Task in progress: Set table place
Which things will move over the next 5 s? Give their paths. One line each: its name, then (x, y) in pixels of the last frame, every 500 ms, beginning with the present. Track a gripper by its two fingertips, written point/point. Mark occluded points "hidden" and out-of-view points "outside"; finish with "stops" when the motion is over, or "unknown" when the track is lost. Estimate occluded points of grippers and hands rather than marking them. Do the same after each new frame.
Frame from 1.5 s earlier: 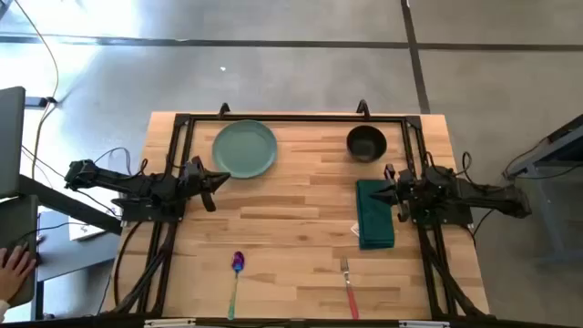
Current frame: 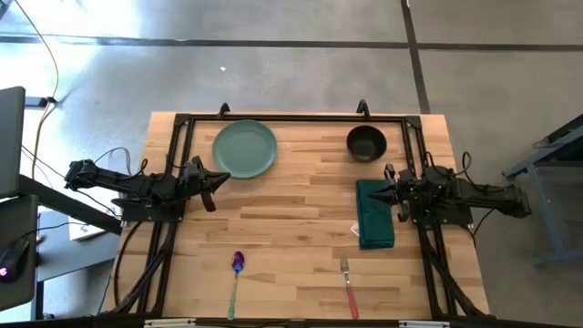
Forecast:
robot's left gripper: (230, 175)/(230, 175) (230, 175)/(230, 175) (232, 181)/(232, 182) (231, 179)/(231, 179) (228, 167)/(228, 167) (226, 172)/(226, 172) (245, 164)/(249, 169) (253, 160)/(256, 168) (253, 159)/(256, 166) (255, 166)/(257, 173) (259, 164)/(261, 171)
robot's right gripper: (367, 195)/(367, 195) (367, 195)/(367, 195) (367, 190)/(367, 190) (368, 183)/(368, 183) (378, 161)/(378, 161) (366, 149)/(366, 149) (356, 140)/(356, 140) stops

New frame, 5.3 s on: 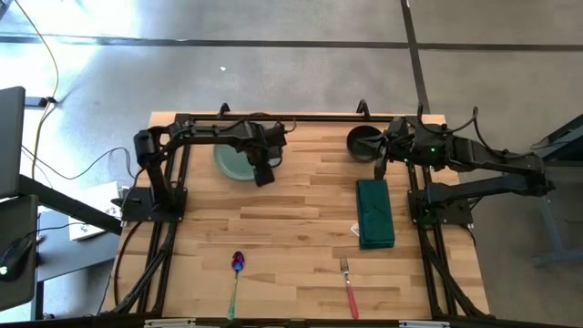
green plate: (246, 151) (247, 152) (246, 154) (246, 154) (246, 154) (246, 154) (245, 153) (243, 152) (282, 161) (287, 180) (291, 199)
robot's left gripper: (262, 165)/(264, 172) (258, 169)/(261, 176) (265, 168)/(268, 175) (261, 169)/(265, 176) (259, 171)/(263, 178) (257, 175)/(261, 182) (253, 178)/(256, 184) (255, 177)/(255, 177) (284, 185)/(285, 185) (286, 218)/(286, 218) (290, 242)/(290, 242)

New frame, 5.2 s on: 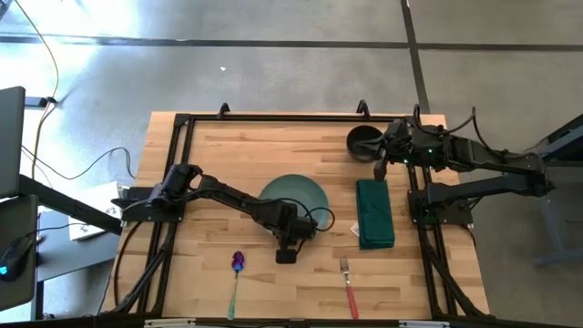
black bowl: (366, 143) (366, 143) (366, 143) (366, 143) (366, 143) (366, 143) (366, 143) (365, 145) (351, 143) (324, 166) (301, 196)
robot's left gripper: (291, 242)/(291, 242) (291, 240)/(291, 251) (293, 213)/(297, 230) (282, 172)/(289, 189) (251, 150)/(262, 166) (237, 156)/(249, 171) stops
robot's right gripper: (357, 144)/(357, 144) (357, 144)/(357, 144) (365, 142)/(365, 142) (380, 139)/(382, 137) (387, 134)/(395, 131) (379, 136)/(387, 133) (377, 144)/(385, 142) (379, 146)/(379, 146) (364, 136)/(364, 136) (333, 151)/(333, 151) (306, 187)/(306, 187)

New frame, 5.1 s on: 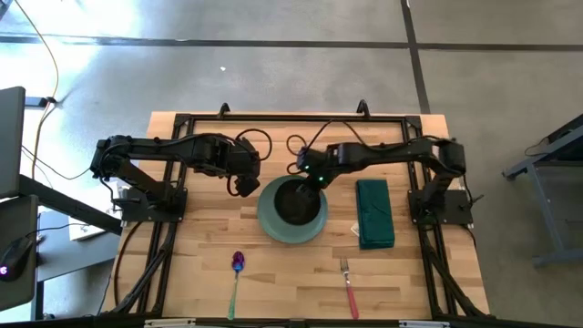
robot's left gripper: (237, 158)/(248, 172) (237, 157)/(248, 172) (237, 157)/(249, 172) (238, 158)/(249, 172) (238, 158)/(249, 173) (238, 158)/(250, 173) (245, 158)/(254, 174) (246, 158)/(255, 174) stops
robot's right gripper: (306, 190)/(306, 190) (303, 193)/(303, 193) (298, 194)/(298, 194) (298, 196)/(298, 196) (298, 197)/(300, 195) (306, 192)/(309, 187) (337, 200)/(342, 196) (357, 256)/(364, 254) (350, 296)/(357, 295) (345, 297)/(354, 295) (343, 293)/(354, 291)

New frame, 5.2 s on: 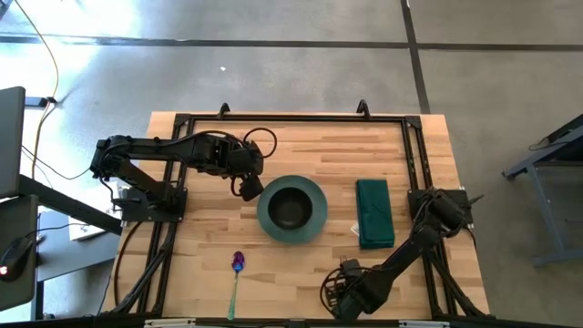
red-handled fork: (348, 287) (349, 287) (350, 270) (339, 230) (340, 205) (342, 204) (342, 207) (339, 211) stops
robot's left gripper: (248, 161)/(257, 178) (248, 161)/(257, 178) (248, 161)/(257, 178) (248, 162)/(257, 178) (248, 162)/(256, 178) (248, 162)/(257, 179) (250, 162)/(258, 178) (250, 162)/(259, 178) (250, 162)/(258, 178) (249, 162)/(258, 179) (236, 180)/(248, 194)
robot's right gripper: (342, 293)/(353, 291) (349, 290)/(350, 289) (345, 271)/(346, 271) (339, 230)/(339, 230) (339, 205)/(339, 205) (346, 209)/(346, 209) (337, 211)/(337, 211) (337, 216)/(337, 216) (334, 215)/(339, 215) (336, 208)/(343, 209) (353, 167)/(361, 166)

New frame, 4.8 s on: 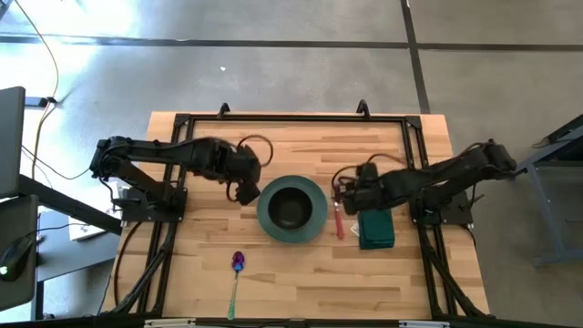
iridescent spoon: (235, 285) (235, 285) (235, 285) (235, 285) (232, 285) (230, 284) (235, 268) (242, 241) (254, 211) (265, 182) (272, 165)
robot's left gripper: (241, 167)/(251, 182) (225, 207)/(241, 217) (213, 260)/(230, 264) (227, 282)/(244, 286) (228, 282)/(236, 283) (232, 279)/(232, 279) (234, 262)/(234, 262) (243, 238)/(243, 238) (257, 174)/(257, 174) (279, 156)/(279, 156) (281, 156)/(281, 157)
robot's right gripper: (346, 187)/(353, 186) (354, 152)/(361, 147) (354, 153)/(360, 147) (353, 152)/(359, 146) (354, 153)/(360, 146) (354, 153)/(359, 146) (353, 153)/(359, 146) (349, 157)/(355, 150) (315, 179)/(317, 171) (295, 180)/(296, 172) (276, 184)/(276, 175)

